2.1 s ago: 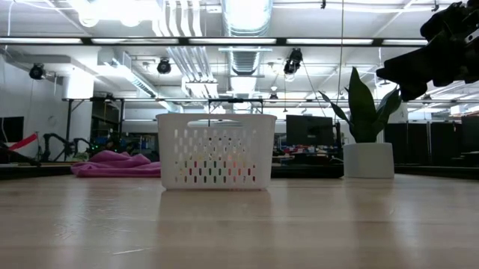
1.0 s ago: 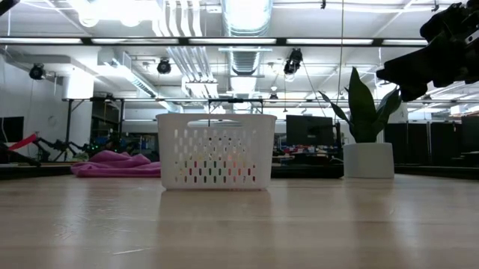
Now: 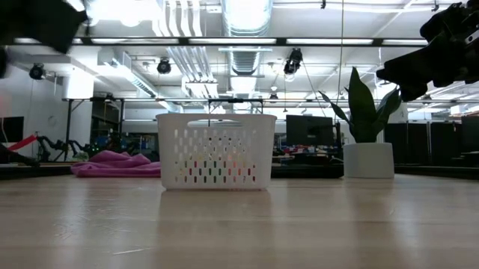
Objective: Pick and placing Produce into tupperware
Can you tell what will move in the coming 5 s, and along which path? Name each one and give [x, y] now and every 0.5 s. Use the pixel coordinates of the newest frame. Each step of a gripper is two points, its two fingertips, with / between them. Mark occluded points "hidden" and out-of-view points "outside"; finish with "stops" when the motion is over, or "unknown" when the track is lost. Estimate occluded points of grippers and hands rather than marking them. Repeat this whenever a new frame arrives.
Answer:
orange-pink round fruit: hidden [172, 87] [209, 114] [227, 137] [237, 154] [241, 161] stops
robot's left gripper: outside [162, 99]/[170, 91] [216, 110]/[225, 106] [227, 113]/[238, 109] outside outside [134, 3]/[134, 3] [114, 29]/[114, 29] [116, 62]/[116, 62] stops
robot's right gripper: [382, 69]/[376, 75] [382, 68]/[376, 75] [382, 69]/[376, 76] [383, 71]/[377, 78] [384, 74]/[377, 80] [383, 88]/[376, 94] [381, 93]/[375, 98] [374, 60]/[368, 66] [374, 53]/[367, 59] [374, 49]/[374, 49] [367, 75]/[367, 75]

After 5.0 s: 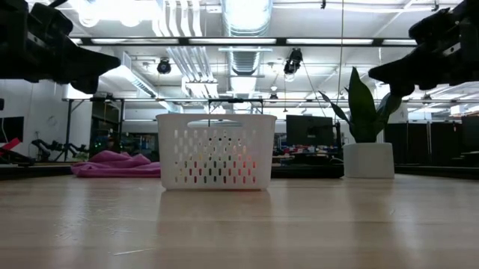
robot's left gripper: [117, 65]/[117, 65] [117, 69]/[117, 69] [117, 71]/[117, 71] [119, 77]/[119, 77] [120, 81]/[120, 81] stops
robot's right gripper: [367, 75]/[367, 75] [375, 77]/[375, 77] [380, 72]/[380, 72] stops

